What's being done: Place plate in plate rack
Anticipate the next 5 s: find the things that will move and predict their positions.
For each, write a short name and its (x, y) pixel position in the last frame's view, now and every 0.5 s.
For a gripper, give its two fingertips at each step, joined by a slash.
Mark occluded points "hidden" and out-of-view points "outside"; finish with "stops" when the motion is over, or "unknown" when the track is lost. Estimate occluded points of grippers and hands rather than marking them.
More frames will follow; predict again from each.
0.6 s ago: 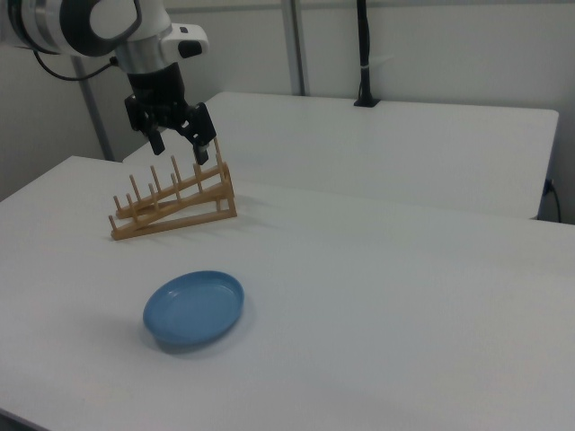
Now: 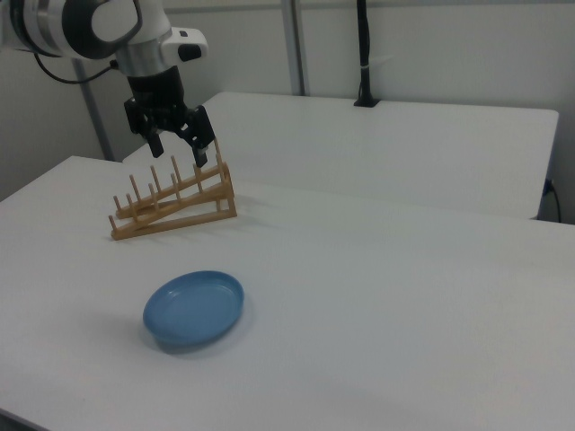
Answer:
blue plate: (194, 309) (194, 309) (194, 309) (194, 309) (194, 309) (192, 308) (184, 306) (177, 273) (171, 234) (165, 195) (148, 165)
gripper: (202, 164)/(162, 156) (202, 164)/(162, 156) (200, 181)/(152, 178) (235, 240)/(188, 236) (255, 290)/(214, 281) (258, 311)/(223, 301) (239, 309)/(223, 303) (234, 301)/(230, 299) (223, 261)/(221, 261) (206, 192)/(204, 192) (165, 135)/(164, 136)

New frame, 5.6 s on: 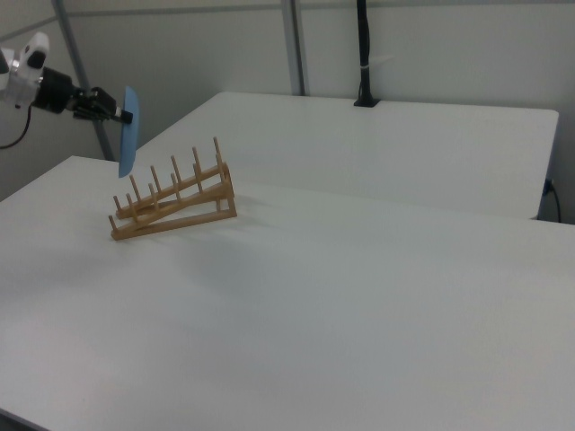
blue plate: (128, 132) (138, 132) (138, 139) (133, 151) (136, 160) (138, 166) (140, 172) (143, 177) stops
gripper: (133, 119)/(132, 119) (137, 125)/(136, 125) (132, 130)/(131, 131) (131, 145)/(131, 146) (134, 154)/(133, 154) (138, 159)/(135, 161) (135, 146)/(127, 147) (93, 117)/(85, 108) (69, 116)/(64, 100) (101, 135)/(97, 112) (149, 148)/(121, 133)

